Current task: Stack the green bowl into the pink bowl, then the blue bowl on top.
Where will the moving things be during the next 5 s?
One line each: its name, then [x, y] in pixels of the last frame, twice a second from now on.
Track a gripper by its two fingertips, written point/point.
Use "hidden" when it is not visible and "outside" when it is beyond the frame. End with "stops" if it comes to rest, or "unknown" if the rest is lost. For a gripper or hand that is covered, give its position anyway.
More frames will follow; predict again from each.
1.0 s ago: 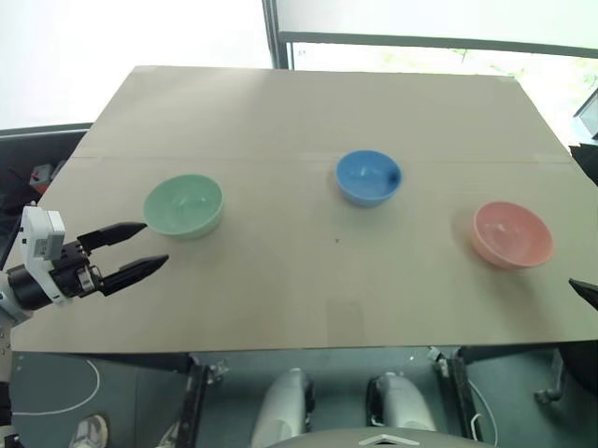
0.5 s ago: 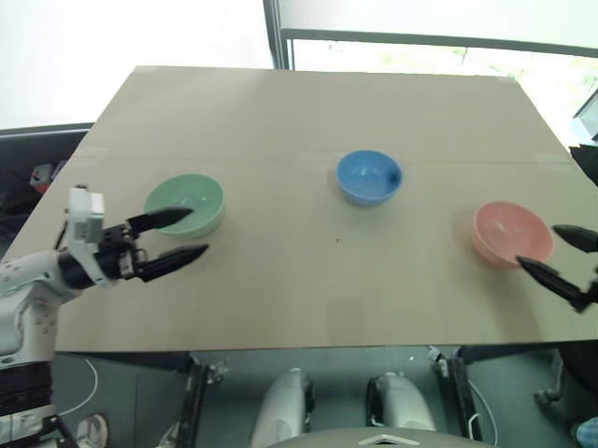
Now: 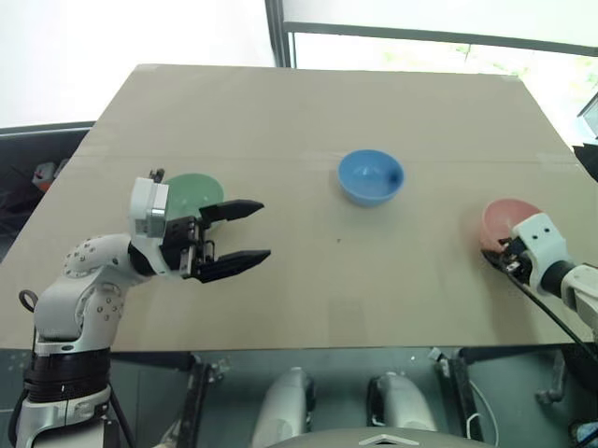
pink bowl: [514, 231] [453, 218] [365, 229] [353, 229] [353, 229] [353, 229] [353, 229] [360, 230] [357, 225] [362, 218] [349, 227]
green bowl: [184, 206] [184, 206] [184, 206] [184, 206] [219, 197] [263, 186] [307, 175] [359, 198] [362, 199] [364, 211] [349, 221]
blue bowl: [369, 178] [369, 178] [369, 172] [369, 172] [369, 172] [369, 172] [369, 172] [377, 171] [377, 171] [376, 167] [367, 166]
left gripper: [265, 205]/[272, 251] [261, 207]/[277, 245] [265, 199]/[282, 234] [231, 194]/[264, 222] [236, 195]/[267, 217] [272, 196]/[295, 214] [307, 198]/[323, 212] [347, 219]/[357, 236] [348, 221]/[354, 236] [360, 187]/[357, 222] [296, 176]/[310, 211]
right gripper: [499, 241]/[480, 250] [449, 236]/[424, 243] [350, 249]/[345, 264] [374, 215]/[357, 255] [392, 205]/[372, 244] [399, 205]/[378, 243] [406, 205]/[383, 243] [493, 245]/[457, 273] [527, 245]/[483, 276] [512, 235]/[471, 268] [457, 172]/[430, 205]

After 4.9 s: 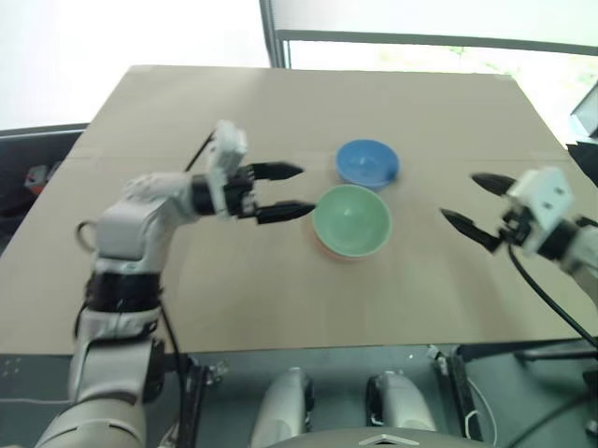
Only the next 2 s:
blue bowl: [367, 166] [366, 165] [364, 161] [399, 118] [352, 217]
left gripper: [305, 170]/[317, 206] [261, 199]/[281, 231] [253, 198]/[277, 230] [264, 203]/[287, 237] [278, 204]/[297, 238]
right gripper: [470, 175]/[439, 208] [403, 156]/[392, 191] [380, 171]/[378, 188] [395, 154]/[393, 161] [384, 208]/[382, 236]

